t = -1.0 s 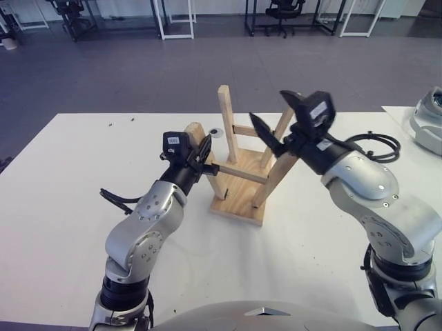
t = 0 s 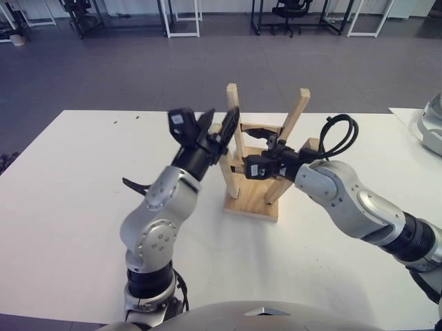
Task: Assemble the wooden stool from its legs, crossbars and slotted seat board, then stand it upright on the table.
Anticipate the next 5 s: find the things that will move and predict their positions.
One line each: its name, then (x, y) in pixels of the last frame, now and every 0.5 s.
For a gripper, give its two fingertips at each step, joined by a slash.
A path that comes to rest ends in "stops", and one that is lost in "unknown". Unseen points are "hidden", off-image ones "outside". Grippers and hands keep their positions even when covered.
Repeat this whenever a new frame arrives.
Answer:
wooden stool: (258, 159) (263, 158) (249, 166) (239, 168) (240, 165) (240, 162) (232, 165) (230, 175) (246, 182) (247, 184) (253, 177)
left gripper: (214, 108)/(238, 107) (221, 54)/(251, 59) (163, 107)/(187, 118) (132, 142)/(155, 155) (156, 168)/(175, 183) (175, 188)/(191, 205) (174, 194)/(188, 213) (169, 195)/(181, 218) (174, 186)/(185, 210) (194, 198)/(198, 225) (198, 186)/(203, 202)
right gripper: (242, 158)/(243, 130) (320, 55)/(290, 78) (296, 95)/(271, 115) (280, 129)/(258, 153) (290, 162)/(272, 181) (298, 188)/(284, 204) (301, 187)/(287, 204) (312, 186)/(300, 206) (313, 195)/(305, 215) (297, 207)/(291, 227) (305, 194)/(301, 208)

